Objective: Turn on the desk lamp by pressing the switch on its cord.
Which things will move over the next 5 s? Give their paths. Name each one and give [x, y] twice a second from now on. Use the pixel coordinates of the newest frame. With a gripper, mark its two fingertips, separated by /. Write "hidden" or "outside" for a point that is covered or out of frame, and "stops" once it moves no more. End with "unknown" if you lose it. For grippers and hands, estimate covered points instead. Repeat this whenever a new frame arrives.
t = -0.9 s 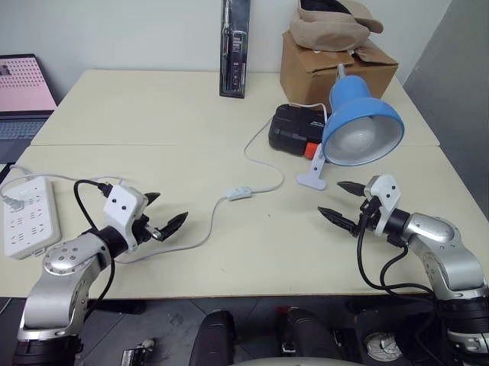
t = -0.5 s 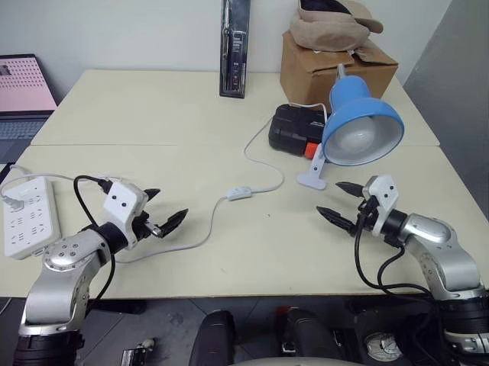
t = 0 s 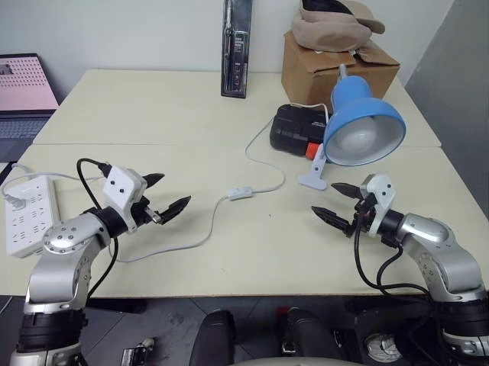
white inline cord switch: [241, 193] [241, 193] [241, 193] [245, 190] [256, 184] [267, 178] [267, 177] [267, 176] [266, 174] [285, 182] [296, 186]
left gripper: [164, 175]/[191, 196] [212, 178]/[224, 204] [229, 183]/[238, 203] [239, 185]/[247, 200] [248, 181]/[257, 193] [258, 176]/[267, 187] [257, 176]/[268, 186] [257, 175]/[267, 185] [257, 171]/[266, 183] [278, 179]/[286, 191] [290, 183]/[298, 194]
right gripper: [311, 207]/[331, 185] [298, 215]/[320, 194] [299, 221]/[323, 201] [295, 217]/[317, 201] [284, 201]/[297, 196] [274, 186]/[277, 191] [271, 170]/[275, 178] [275, 182]/[279, 187] [294, 176]/[297, 182] [319, 186]/[338, 190] [302, 184]/[310, 195]

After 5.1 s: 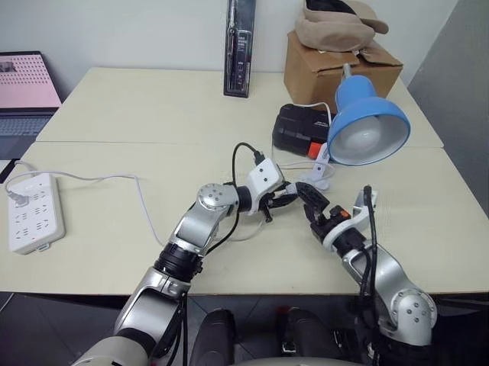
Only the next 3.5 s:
white inline cord switch: [297, 187] [293, 188] [288, 188] [286, 187] [286, 187] [286, 187] [281, 186] [267, 185]
left gripper: [292, 184]/[300, 194] [286, 184]/[295, 195] [280, 184]/[289, 196] [278, 184]/[287, 196] [278, 183]/[287, 196] [279, 183]/[287, 195] [273, 183]/[281, 194] [257, 184]/[267, 192]
right gripper: [296, 183]/[301, 195] [289, 180]/[296, 195] [285, 178]/[292, 194] [283, 177]/[290, 193] [283, 178]/[288, 191] [282, 178]/[287, 190] [286, 187]/[297, 192] [297, 212]/[323, 197]

